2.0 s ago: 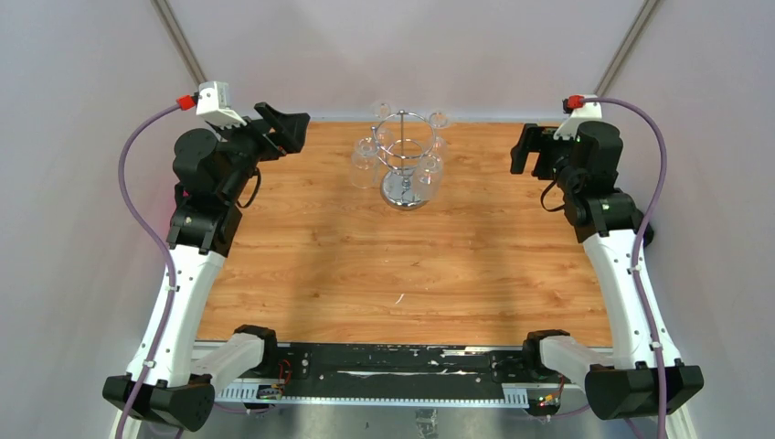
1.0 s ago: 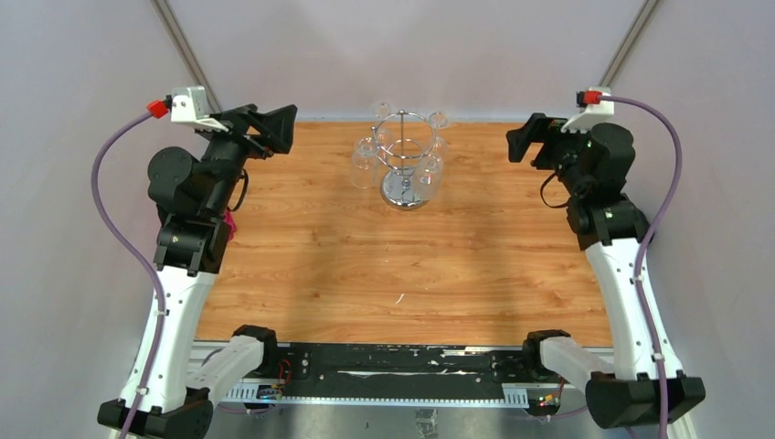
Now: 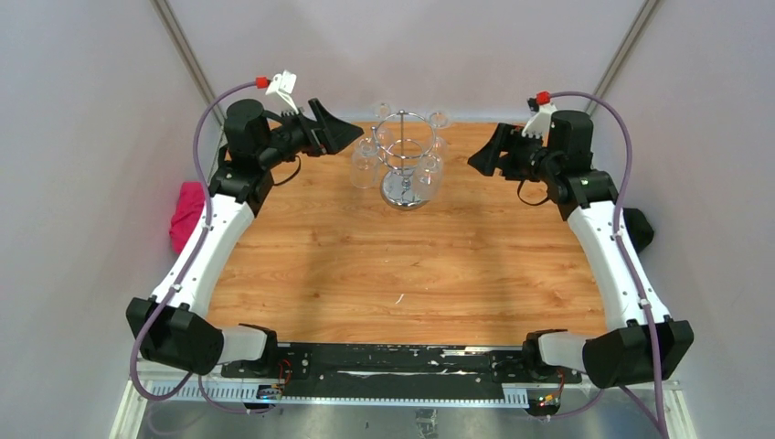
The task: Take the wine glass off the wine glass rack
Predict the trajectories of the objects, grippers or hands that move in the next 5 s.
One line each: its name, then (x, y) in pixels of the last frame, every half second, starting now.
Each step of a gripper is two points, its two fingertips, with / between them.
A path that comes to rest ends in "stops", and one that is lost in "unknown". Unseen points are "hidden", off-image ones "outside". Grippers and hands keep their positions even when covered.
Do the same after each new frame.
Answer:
robot's left gripper: (340, 131)/(361, 129) (318, 142)/(346, 139) (296, 156)/(328, 152) stops
robot's right gripper: (469, 160)/(493, 162) (448, 163)/(461, 168) (437, 162)/(445, 167) (431, 164)/(437, 167) stops

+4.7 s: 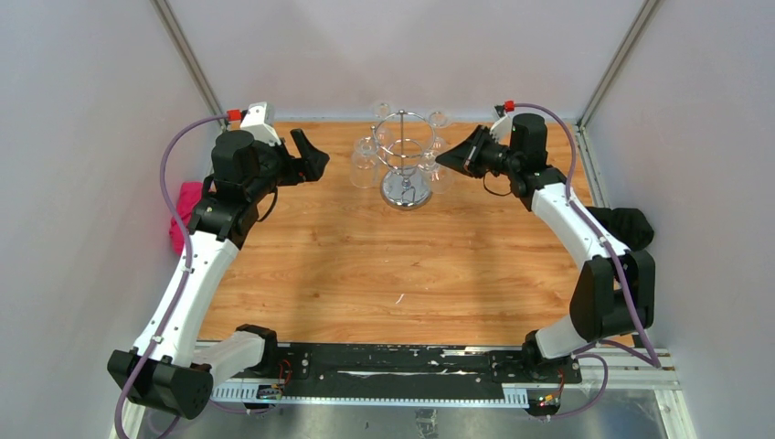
clear wine glass: (436, 173) (430, 177) (428, 179) (429, 179) (431, 184) (436, 189) (440, 172) (437, 151) (426, 141) (411, 132) (391, 135)
robot's left gripper: (294, 158)/(327, 155) (294, 158)/(327, 155) (294, 159)/(327, 155) (294, 159)/(328, 155) (294, 159)/(328, 155) (296, 160)/(329, 156) (305, 160)/(336, 157) (332, 157)/(356, 162) (350, 155)/(363, 171) (373, 153)/(369, 168) (371, 148)/(365, 166)
robot's right gripper: (437, 159)/(438, 159) (435, 162)/(435, 163) (439, 162)/(439, 163) (440, 162)/(440, 163) (440, 168)/(440, 169) (443, 173)/(443, 174) (454, 157)/(454, 157) (448, 140)/(448, 140) (448, 123)/(448, 124) (438, 115)/(437, 115) (414, 127)/(413, 127)

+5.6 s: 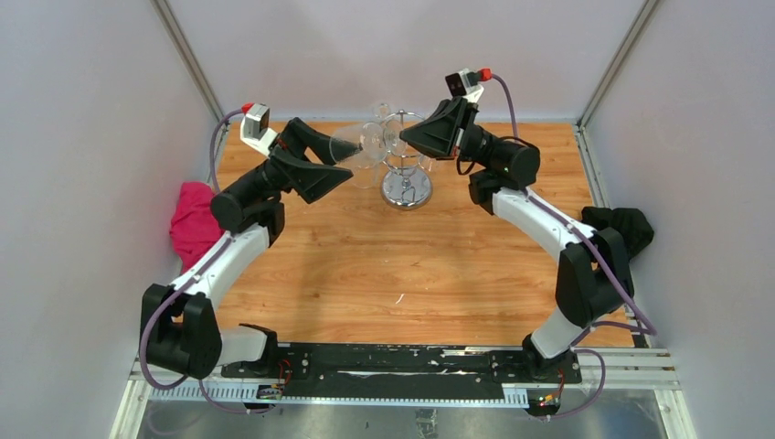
clear wine glass: (364, 144) (342, 151) (339, 152) (309, 132) (292, 129) (276, 126) (289, 147) (289, 153) (290, 160) (291, 167) (290, 170)
robot's left gripper: (360, 147)/(351, 169) (349, 159)/(346, 167) (349, 161)/(345, 169) (320, 136)/(324, 143) (272, 100)/(282, 99) (279, 126)/(288, 125) (291, 154)/(299, 153) (293, 165)/(300, 164) (295, 161)/(302, 160) (293, 163)/(300, 162) (292, 169)/(299, 168)
robot's right gripper: (399, 132)/(398, 132) (379, 139)/(377, 139) (381, 141)/(369, 144) (382, 152)/(362, 159) (405, 141)/(405, 142) (439, 153)/(462, 151) (449, 157)/(474, 157) (450, 159)/(476, 160) stops

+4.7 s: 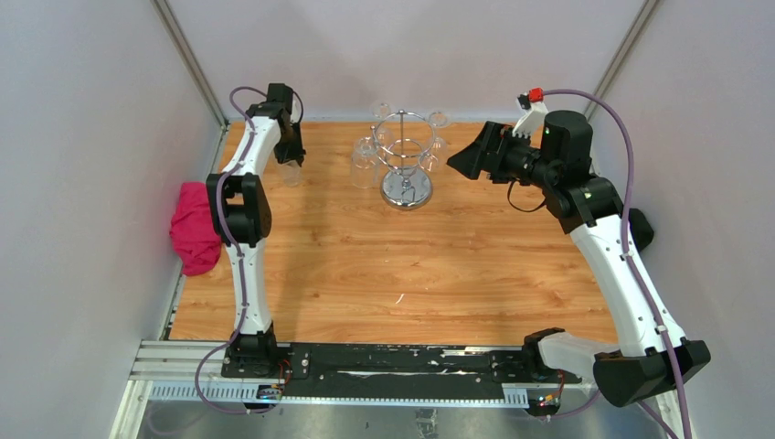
robot's left gripper: (293, 165)/(299, 164) (293, 170)/(299, 168) (292, 170)/(298, 169) (280, 168)/(298, 164) (271, 142)/(293, 137) (309, 122)/(330, 115) (338, 145)/(352, 134) (348, 151)/(360, 140) (354, 160)/(368, 149) (358, 155)/(371, 145) (362, 149)/(369, 143)
robot's right gripper: (449, 159)/(474, 161) (449, 161)/(474, 164) (448, 163)/(473, 165) (446, 164)/(469, 167) (445, 165)/(468, 167) (440, 165)/(461, 167) (439, 166)/(460, 169) (439, 167)/(460, 170) (443, 166)/(464, 169) stops

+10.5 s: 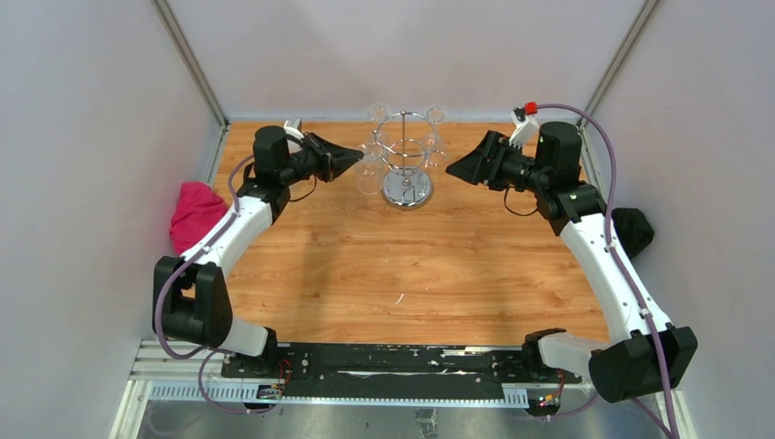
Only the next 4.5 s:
clear wine glass: (369, 170) (369, 172) (361, 176) (366, 162) (378, 132) (389, 125) stops
robot's left gripper: (362, 155)/(362, 153) (361, 156)/(361, 153) (352, 160)/(353, 157) (346, 158)/(346, 157) (358, 124)/(357, 123) stops
robot's right gripper: (448, 168)/(464, 172) (447, 168)/(464, 172) (447, 168)/(463, 172) (444, 171)/(459, 177) (448, 158)/(456, 162) (455, 130)/(448, 129) (441, 126)/(426, 121) (411, 134)/(394, 129) (405, 131)/(400, 129) (406, 129)/(404, 128)

